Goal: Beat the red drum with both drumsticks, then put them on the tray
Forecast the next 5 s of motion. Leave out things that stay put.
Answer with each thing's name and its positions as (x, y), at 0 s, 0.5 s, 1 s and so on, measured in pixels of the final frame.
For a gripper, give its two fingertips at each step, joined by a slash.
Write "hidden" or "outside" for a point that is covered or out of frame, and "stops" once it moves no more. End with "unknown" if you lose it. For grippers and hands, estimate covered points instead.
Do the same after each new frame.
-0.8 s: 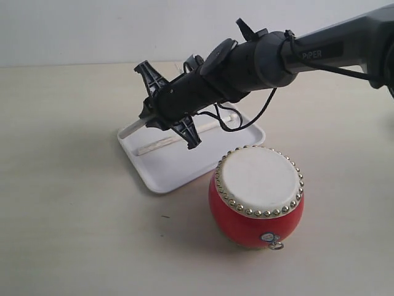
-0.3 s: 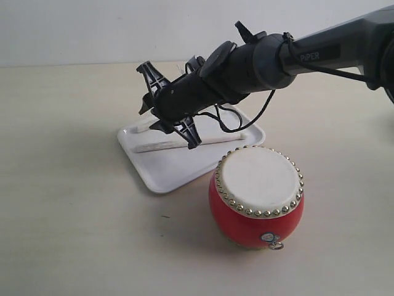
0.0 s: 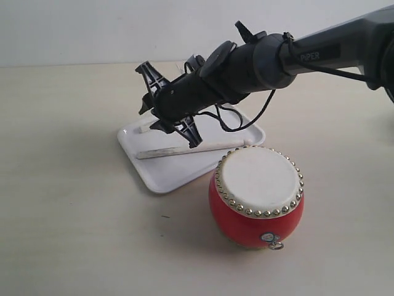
robot's right gripper: (142, 111)/(153, 126) (148, 66)/(149, 66) (356, 79)/(356, 79) (386, 124)/(386, 124) (386, 124)/(386, 124) (385, 125)/(386, 125) (387, 124)/(387, 124) (387, 124)/(387, 124) (387, 124)/(387, 124) outside outside

